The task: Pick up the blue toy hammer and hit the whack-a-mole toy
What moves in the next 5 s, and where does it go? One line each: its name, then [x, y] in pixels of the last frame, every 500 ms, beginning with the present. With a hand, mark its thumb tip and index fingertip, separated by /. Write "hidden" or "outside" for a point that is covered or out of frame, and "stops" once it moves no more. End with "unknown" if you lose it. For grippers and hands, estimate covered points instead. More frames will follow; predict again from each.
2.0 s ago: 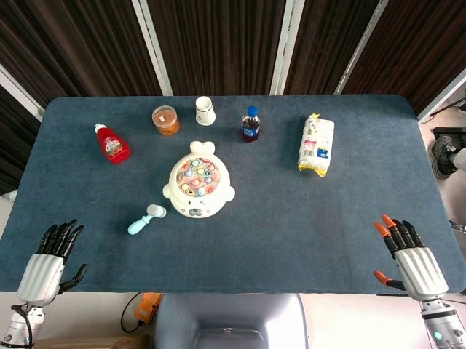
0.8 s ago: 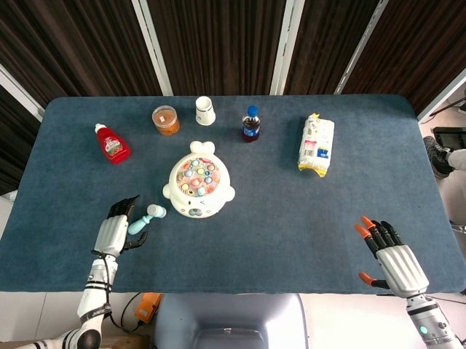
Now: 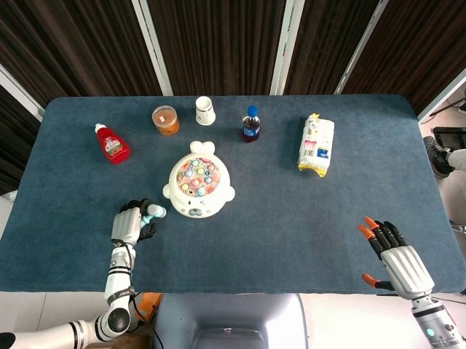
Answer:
light blue toy hammer: [146, 220] [146, 220] [146, 220] [146, 218] [145, 217] [144, 217] [143, 216] [142, 210] [138, 204] [158, 188] [183, 180]
left hand: [154, 224]/[150, 201] [151, 223]/[149, 204] [151, 222]/[147, 204] [151, 221]/[147, 204] [150, 220]/[145, 204] [149, 220]/[144, 205] [149, 219]/[143, 204] [146, 212]/[142, 197] [143, 206]/[136, 191] [162, 190]/[159, 174] [187, 184]/[185, 169]
right hand: [362, 275]/[358, 225] [362, 275]/[358, 226] [362, 274]/[358, 226] [363, 274]/[358, 225] [363, 274]/[359, 225] [363, 274]/[359, 225] [363, 274]/[359, 225] [363, 275]/[359, 225] [363, 276]/[358, 227] [365, 273]/[362, 224] [369, 271]/[368, 221]

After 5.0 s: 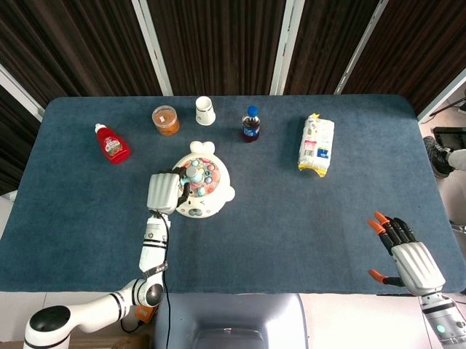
light blue toy hammer: [183, 180] [186, 179] [184, 179] [184, 181] [177, 170] [174, 172] [175, 174] [178, 172] [159, 195] [151, 207] [150, 210]
left hand: [187, 184]/[185, 169] [190, 183]/[188, 168] [187, 182]/[186, 168] [187, 184]/[185, 169] [181, 174]/[178, 159] [177, 176]/[175, 161] [178, 177]/[177, 162] [181, 174]/[180, 160] [162, 198]/[161, 183] [154, 210]/[155, 195] [152, 215]/[153, 198]

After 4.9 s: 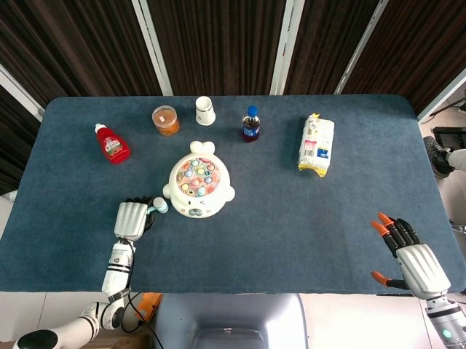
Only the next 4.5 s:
light blue toy hammer: [150, 209] [148, 214] [148, 217] [148, 217] [147, 218] [146, 221] [146, 225] [146, 229] stops
left hand: [152, 214]/[153, 198] [150, 219]/[155, 197] [150, 222]/[155, 193] [152, 221]/[152, 201] [152, 220]/[151, 204] [150, 224]/[152, 203] [149, 229]/[153, 204] [149, 233]/[153, 204] [146, 235]/[150, 206] [145, 238]/[142, 205]

